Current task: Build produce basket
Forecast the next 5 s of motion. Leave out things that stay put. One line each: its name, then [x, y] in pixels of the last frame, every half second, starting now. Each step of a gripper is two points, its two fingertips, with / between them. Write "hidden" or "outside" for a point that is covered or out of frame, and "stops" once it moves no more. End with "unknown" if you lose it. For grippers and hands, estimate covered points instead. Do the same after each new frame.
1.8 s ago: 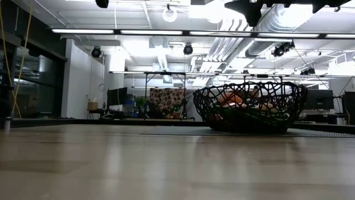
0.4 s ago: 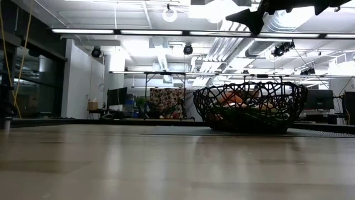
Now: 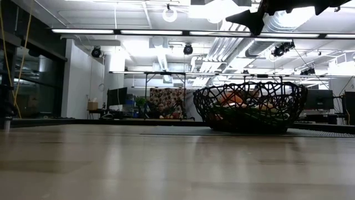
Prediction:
pinkish peach: hidden hidden hidden hidden [154, 1] hidden hidden [165, 0] [180, 0] stops
robot's left gripper: outside outside outside outside [117, 43]/[120, 16] outside outside outside [183, 1]/outside outside [186, 2]/outside
robot's right gripper: outside/[226, 18] outside/[226, 21] outside/[227, 22] outside/[227, 23] outside/[227, 22] outside/[224, 9] outside/[224, 6] outside/[219, 8] outside outside outside

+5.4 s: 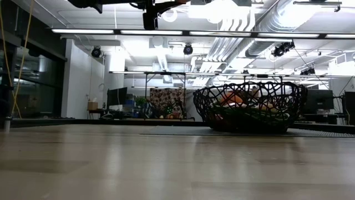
pinkish peach: [183, 0] [183, 0] [202, 0] [222, 0] [237, 17] [250, 38] [264, 59] [262, 78] [256, 96] stops
robot's left gripper: [186, 2]/outside [186, 1]/outside [179, 6]/outside [143, 1]/outside outside outside outside stops
robot's right gripper: outside outside outside outside outside outside/[230, 0] [254, 54]/[266, 56] [251, 97]/[261, 96] [250, 107]/[259, 102] stops

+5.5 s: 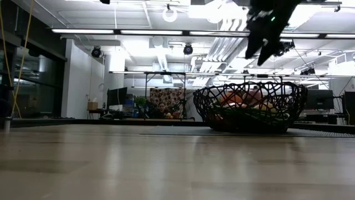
robot's left gripper: outside outside outside outside outside outside [109, 3]/[109, 3] [96, 22]/[96, 22] [94, 46]/[94, 46] [93, 51]/[93, 51] [93, 51]/[93, 50]
robot's right gripper: [247, 62]/[258, 67] outside/[241, 23] outside outside outside outside outside outside outside outside outside

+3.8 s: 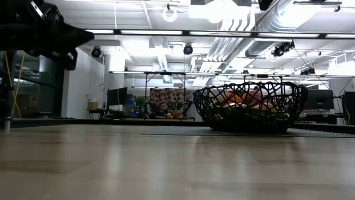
robot's left gripper: [94, 37]/[94, 37] [93, 49]/[93, 49] [93, 51]/[93, 50] [93, 51]/[93, 50] [93, 50]/[93, 50] [93, 50]/[93, 50] [93, 47]/[93, 47] [91, 44]/[91, 44] stops
robot's right gripper: outside outside outside [274, 4]/[274, 4] [275, 28]/[275, 28] [278, 52]/[278, 52] stops

